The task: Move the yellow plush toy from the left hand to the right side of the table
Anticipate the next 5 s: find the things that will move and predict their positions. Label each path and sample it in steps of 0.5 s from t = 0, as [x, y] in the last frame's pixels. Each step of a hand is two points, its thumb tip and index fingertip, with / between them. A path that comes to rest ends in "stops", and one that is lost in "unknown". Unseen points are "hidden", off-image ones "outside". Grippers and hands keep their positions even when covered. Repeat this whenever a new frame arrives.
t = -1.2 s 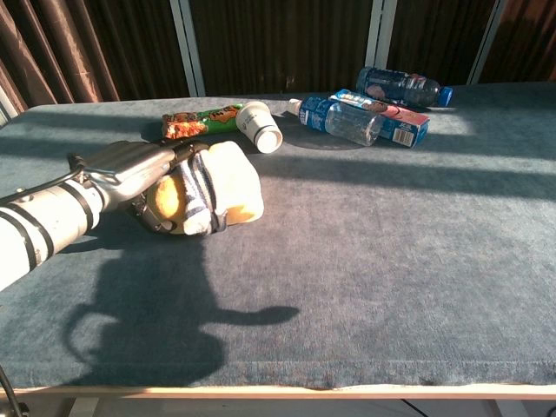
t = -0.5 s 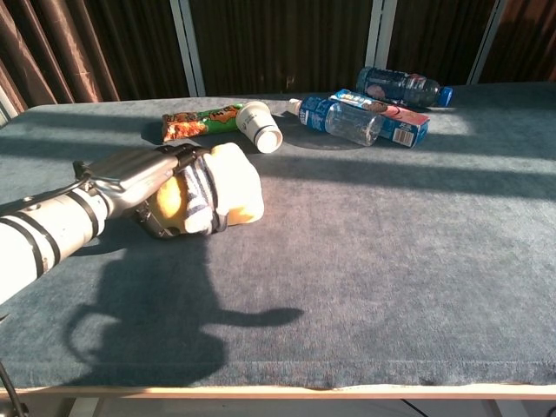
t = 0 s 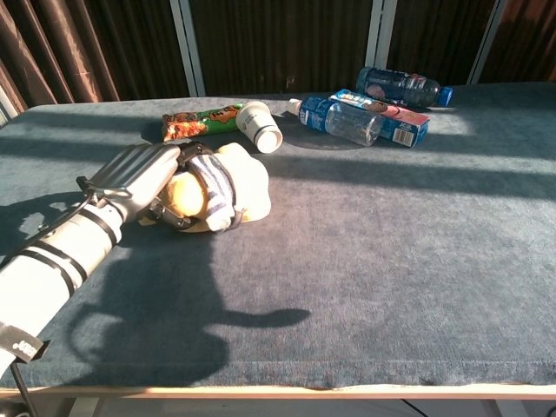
yellow plush toy with striped scarf: [213, 189] [264, 182] [341, 214] [370, 241] [362, 232] [366, 240] [365, 239] [363, 242] [364, 242] [438, 202] [506, 185]
left robot hand: [194, 222]/[213, 153] [244, 219]/[261, 141] [316, 252]/[338, 169] [332, 274]/[361, 186] [302, 255]/[339, 159] outside outside outside outside outside outside
right robot hand: outside outside outside outside outside outside [526, 257]/[465, 136] [422, 260]/[366, 157] [390, 263]/[353, 187] [456, 227]/[435, 156] [525, 213]/[504, 132]

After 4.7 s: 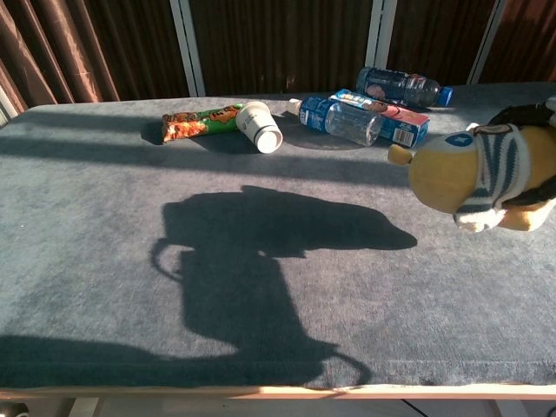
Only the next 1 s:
yellow plush toy with striped scarf: [486, 176] [519, 191] [529, 198]
right robot hand: [502, 204]/[486, 129] [541, 218]/[516, 134] outside

